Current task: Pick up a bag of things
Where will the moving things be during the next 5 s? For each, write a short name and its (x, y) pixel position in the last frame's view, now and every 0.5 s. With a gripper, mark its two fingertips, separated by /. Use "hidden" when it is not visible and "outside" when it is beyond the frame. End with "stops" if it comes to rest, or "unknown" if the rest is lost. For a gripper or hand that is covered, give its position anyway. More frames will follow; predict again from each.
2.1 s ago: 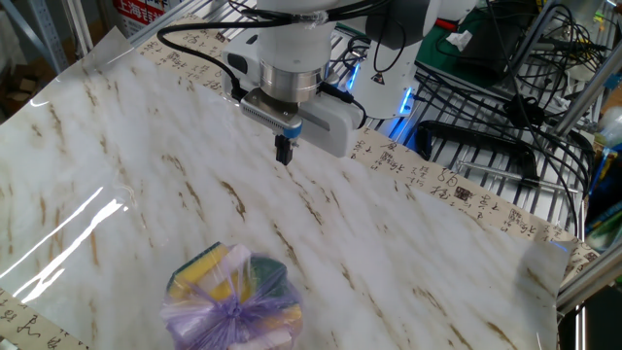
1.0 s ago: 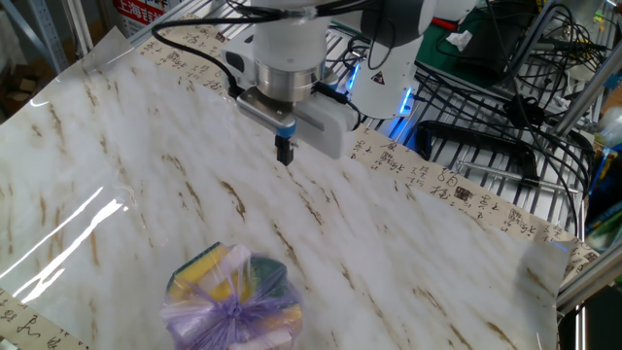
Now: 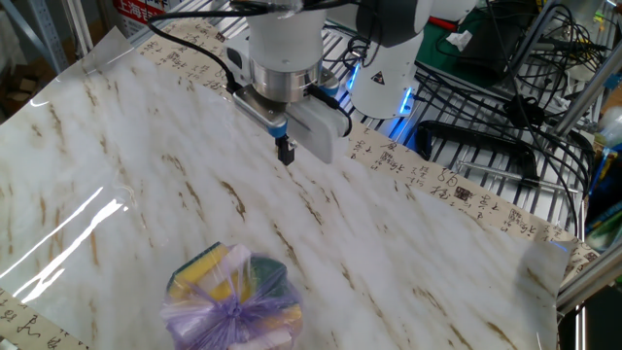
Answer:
gripper: (285, 160)/(285, 160) (285, 157)/(285, 157) (284, 156)/(284, 156) (284, 157)/(284, 157) (285, 158)/(285, 158) (285, 158)/(285, 158) (285, 158)/(285, 158) (285, 158)/(285, 158) (281, 174)/(281, 174) (269, 213)/(269, 213) (245, 251)/(245, 251)

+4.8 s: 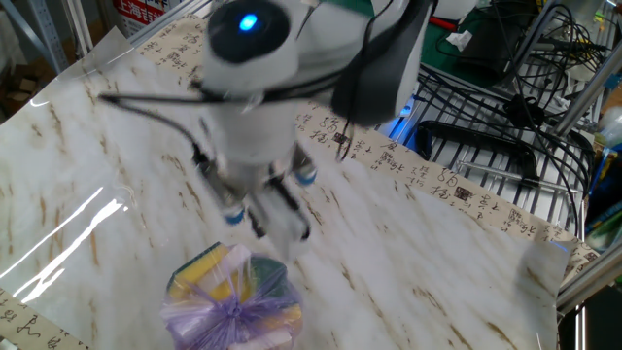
gripper: (259, 231)/(259, 231) (239, 263)/(239, 263) (236, 273)/(236, 273) (233, 282)/(233, 282) (232, 285)/(232, 285) (232, 285)/(232, 285) (232, 285)/(232, 285) (232, 285)/(232, 285) (219, 267)/(242, 314) (218, 273)/(240, 320) (216, 281)/(236, 328)

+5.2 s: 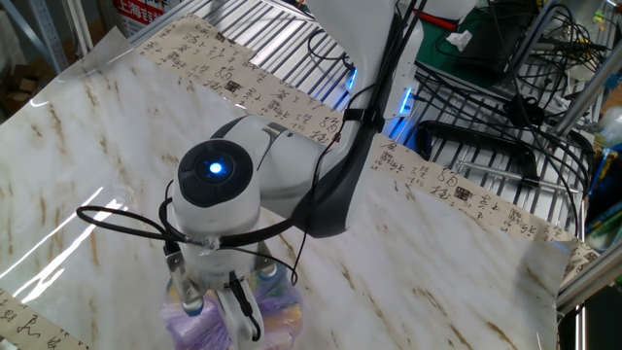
purple plastic bag of sponges: (233, 303) (233, 303) (233, 303) (233, 303) (233, 303) (234, 304) (236, 305) (239, 300) (245, 270) (251, 239) (255, 230)
gripper: (213, 285)/(233, 332) (219, 285)/(238, 332) (218, 286)/(239, 333) (218, 286)/(239, 333) (218, 286)/(239, 333) (220, 290)/(237, 328) (231, 304)/(231, 304) (238, 279)/(238, 279) (248, 236)/(248, 236) (250, 215)/(250, 215) (256, 204)/(256, 204)

